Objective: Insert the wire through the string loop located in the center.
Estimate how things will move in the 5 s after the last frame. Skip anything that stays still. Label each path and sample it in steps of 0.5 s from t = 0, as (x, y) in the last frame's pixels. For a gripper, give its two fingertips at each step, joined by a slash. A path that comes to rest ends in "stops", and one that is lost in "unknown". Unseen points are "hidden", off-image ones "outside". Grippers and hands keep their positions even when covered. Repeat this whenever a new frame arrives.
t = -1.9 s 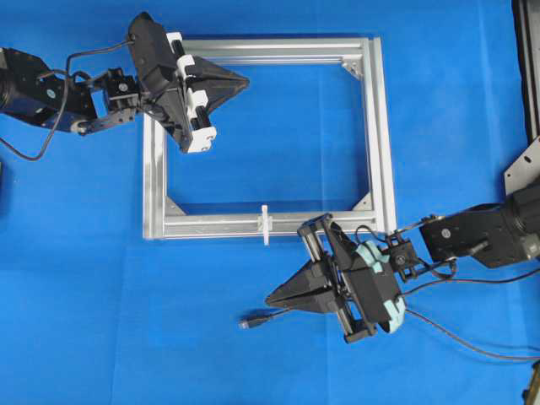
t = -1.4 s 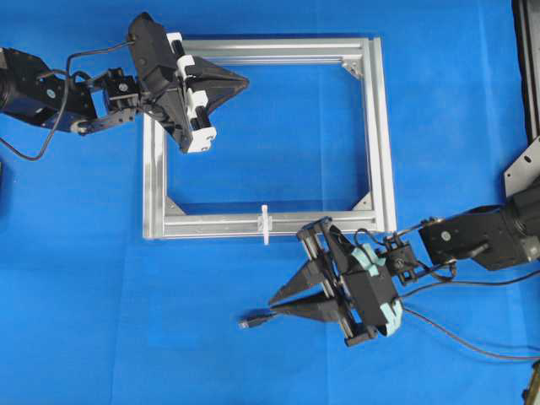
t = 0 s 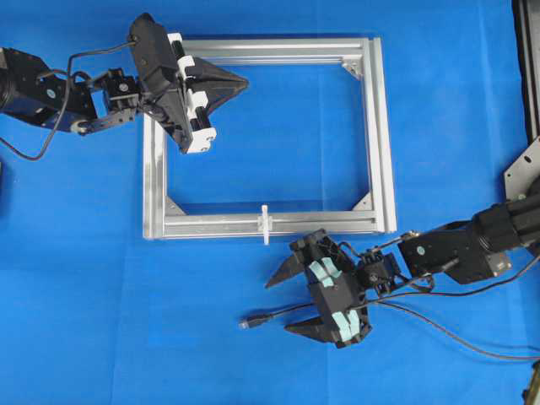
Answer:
black wire with USB plug: (391, 306) (391, 302) (391, 295) (392, 293) (392, 291) (392, 291) (392, 291) (392, 291) (411, 280) (416, 261) (417, 240)
robot's right gripper: (284, 335)/(266, 288) (276, 314)/(274, 310) (277, 312)/(277, 310) (281, 308)/(280, 307) (282, 307)/(281, 306) (282, 307)/(281, 305) (282, 307)/(282, 305) (282, 307)/(282, 305) (309, 297)/(309, 296) (343, 281)/(342, 280) (323, 229)/(323, 227)

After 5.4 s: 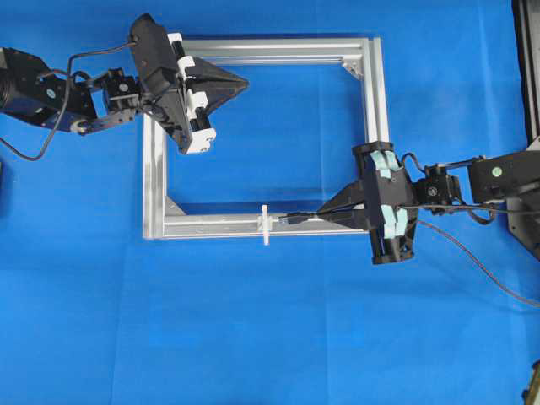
black wire with USB plug: (418, 223) (418, 223) (418, 223) (418, 223) (418, 223) (415, 224) (400, 230) (388, 235) stops
robot's left gripper: (247, 82)/(248, 86) (247, 82)/(248, 86) (247, 82)/(248, 86) (247, 82)/(248, 86) (247, 82)/(248, 86) (247, 82)/(248, 86) (247, 82)/(248, 86) (247, 82)/(248, 86) (242, 122)/(243, 125) (235, 208)/(235, 212) (238, 213)/(238, 218)
robot's right gripper: (319, 217)/(319, 215) (319, 217)/(319, 215) (319, 217)/(319, 215) (319, 217)/(319, 215) (319, 217)/(319, 215) (318, 217)/(317, 216) (286, 221)/(285, 219) (271, 222)/(271, 220) stops

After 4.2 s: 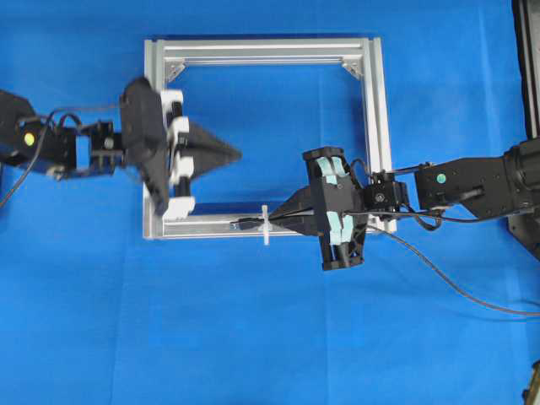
robot's left gripper: (239, 155)/(239, 158) (235, 212)/(234, 216) (240, 209)/(239, 224) (240, 188)/(237, 247) (247, 193)/(245, 250) (248, 194)/(246, 250) (247, 194)/(245, 249) (247, 194)/(245, 250) (246, 209)/(245, 237) (246, 221)/(245, 229) (246, 221)/(246, 230)
robot's right gripper: (271, 222)/(270, 220) (271, 222)/(270, 220) (271, 222)/(270, 221) (271, 223)/(271, 221) (271, 222)/(271, 221) (271, 222)/(271, 220) (271, 223)/(271, 221) (271, 223)/(271, 221) (271, 222)/(271, 220) (271, 224)/(271, 223) (273, 242)/(270, 207)

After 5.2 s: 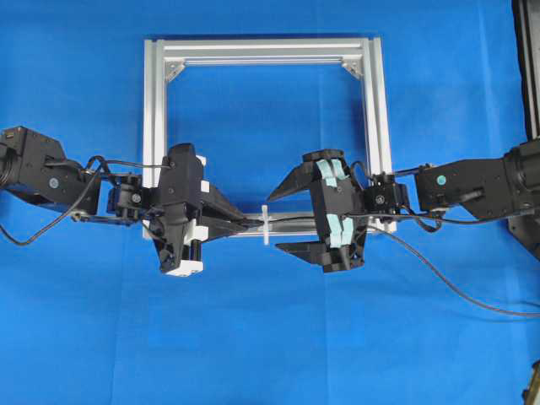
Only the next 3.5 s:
black wire with USB plug: (388, 235) (376, 248) (343, 266) (330, 269) (321, 268) stops
robot's left gripper: (246, 221)/(246, 230) (227, 222)/(226, 230) (159, 215)/(158, 224) (111, 212)/(109, 221) (110, 214)/(109, 223) (115, 198)/(109, 243) (121, 195)/(114, 246) (131, 194)/(122, 248)
robot's right gripper: (274, 253)/(269, 197) (275, 255)/(269, 199) (276, 257)/(270, 201) (277, 259)/(271, 202) (277, 258)/(271, 202) (277, 259)/(271, 203) (281, 257)/(274, 199) (289, 251)/(282, 189)

